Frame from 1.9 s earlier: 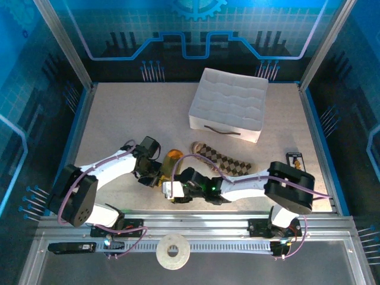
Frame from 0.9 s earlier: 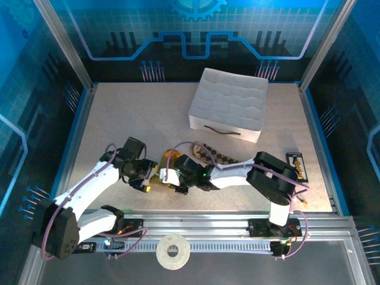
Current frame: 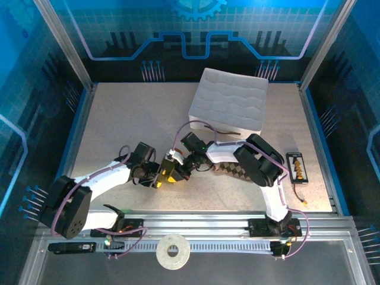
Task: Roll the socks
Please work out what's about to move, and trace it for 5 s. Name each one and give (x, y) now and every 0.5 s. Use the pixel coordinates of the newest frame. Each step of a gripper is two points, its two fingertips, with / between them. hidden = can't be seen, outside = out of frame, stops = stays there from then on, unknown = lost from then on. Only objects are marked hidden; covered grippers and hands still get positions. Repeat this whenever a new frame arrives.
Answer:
robot's left gripper: (160, 182)/(164, 175) (164, 182)/(164, 181) (163, 183)/(165, 181) (163, 182)/(164, 181) (150, 181)/(158, 162) (157, 179)/(164, 165) (164, 177)/(167, 171) (165, 177)/(166, 175) (165, 178)/(166, 177) (157, 184)/(161, 174) (148, 184)/(152, 168)
robot's right gripper: (171, 179)/(171, 179) (178, 189)/(180, 178) (170, 189)/(171, 177) (170, 181)/(170, 181) (172, 177)/(173, 177) (173, 173)/(173, 173) (173, 173)/(173, 173) (180, 192)/(182, 178) (173, 188)/(174, 175) (170, 179)/(170, 179) (169, 177)/(169, 177)

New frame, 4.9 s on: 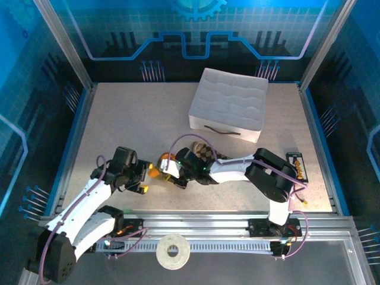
olive and orange socks: (164, 168) (165, 167) (166, 166) (165, 172) (162, 174) (159, 172) (157, 170) stops
robot's left gripper: (147, 185)/(151, 168) (155, 181)/(159, 167) (157, 177)/(161, 169) (158, 180)/(160, 176) (155, 186)/(157, 182) (154, 184)/(156, 181) (143, 182)/(151, 166) (149, 180)/(155, 167) (155, 172)/(157, 169) (154, 175)/(157, 171) (154, 175)/(157, 172)
robot's right gripper: (170, 178)/(170, 177) (168, 174)/(168, 174) (168, 173)/(168, 173) (178, 192)/(181, 181) (165, 193)/(166, 178) (161, 183)/(161, 180) (163, 177)/(163, 175) (164, 172)/(164, 171) (170, 175)/(174, 168) (166, 183)/(168, 167) (160, 177)/(161, 170)

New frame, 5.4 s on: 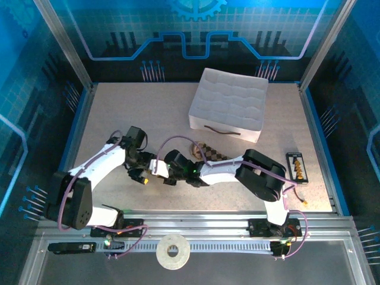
olive and orange socks: (156, 167) (157, 166) (162, 167) (164, 167) (170, 157) (175, 147) (175, 145) (175, 143) (173, 142) (176, 140) (181, 138)
robot's left gripper: (147, 179)/(155, 165) (149, 175)/(154, 159) (154, 175)/(160, 163) (159, 171)/(162, 165) (160, 169)/(161, 166) (169, 147)/(170, 143) (171, 145)/(172, 142) (171, 144)/(171, 140) (169, 144)/(170, 140) (168, 145)/(169, 141) (168, 150)/(171, 135)
robot's right gripper: (160, 173)/(160, 172) (162, 170)/(163, 169) (165, 167)/(165, 167) (166, 167)/(167, 166) (178, 154)/(191, 152) (177, 152)/(188, 167) (173, 138)/(178, 156) (171, 137)/(174, 150) (169, 136)/(173, 147) (168, 138)/(173, 145) (175, 141)/(176, 142)

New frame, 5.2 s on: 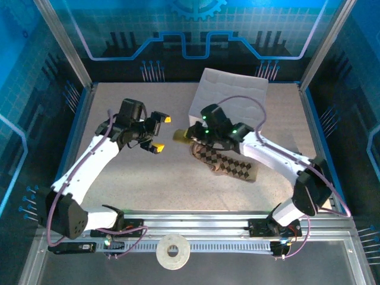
olive and orange socks: (183, 137) (246, 119) (254, 122) (253, 124) (252, 125) stops
brown argyle socks: (223, 163) (223, 163) (223, 163) (223, 163) (223, 163) (223, 163) (223, 163) (223, 163) (208, 162) (194, 160) (179, 158)
robot's left gripper: (163, 144)/(169, 123) (158, 138)/(169, 123) (162, 117)/(172, 110) (161, 116)/(172, 110) (161, 117)/(172, 110) (162, 117)/(173, 111) (163, 120)/(173, 113) (164, 140)/(174, 131) (160, 140)/(169, 131) (153, 146)/(161, 138) (158, 167)/(167, 153)
robot's right gripper: (188, 135)/(190, 136) (260, 112)/(263, 113) (254, 119)/(257, 120) (249, 127)/(252, 128) (245, 126)/(256, 128) (250, 124)/(255, 125) (250, 127)/(260, 129) (223, 160)/(241, 161) (195, 163)/(209, 169) (164, 150)/(176, 159) (192, 160)/(205, 160)

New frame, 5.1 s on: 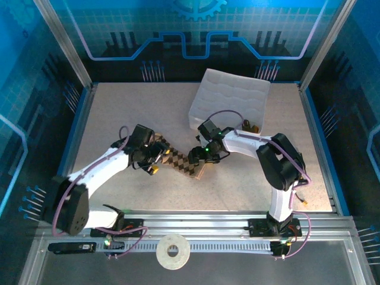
robot's left gripper: (158, 167)/(167, 153) (164, 152)/(173, 139) (162, 146)/(172, 133) (151, 165)/(158, 152) (142, 176)/(146, 162) (141, 179)/(146, 165) (141, 178)/(146, 163) (146, 178)/(151, 165) (161, 178)/(163, 174) (169, 173)/(171, 170) (169, 177)/(170, 174)
robot's right gripper: (192, 163)/(205, 162) (187, 168)/(199, 168) (185, 179)/(198, 171) (191, 191)/(189, 171) (184, 185)/(183, 172) (185, 190)/(184, 180) (181, 185)/(181, 184) (177, 178)/(177, 178) (178, 174)/(179, 174) (178, 175)/(178, 175) (182, 176)/(186, 168)

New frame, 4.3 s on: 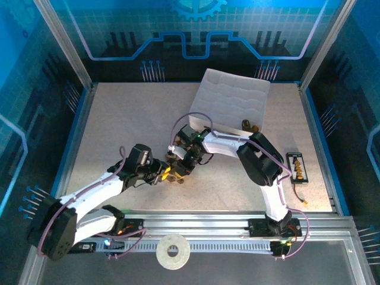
brown argyle socks: (179, 157) (179, 157) (179, 157) (179, 157) (176, 156) (174, 157) (174, 158) (174, 161) (173, 161) stops
robot's left gripper: (167, 172)/(169, 169) (169, 176)/(170, 174) (169, 176)/(170, 174) (169, 176)/(170, 174) (163, 177)/(167, 170) (154, 179)/(158, 167) (161, 187)/(165, 175) (164, 182)/(164, 182) (160, 183)/(161, 183) stops
robot's right gripper: (178, 175)/(179, 175) (178, 176)/(181, 173) (184, 183)/(187, 168) (181, 187)/(180, 175) (176, 177)/(176, 176) (175, 179)/(175, 178) (171, 180)/(171, 180) (171, 183)/(172, 181) (177, 191)/(176, 176) (169, 184)/(169, 178) (170, 180)/(170, 179)

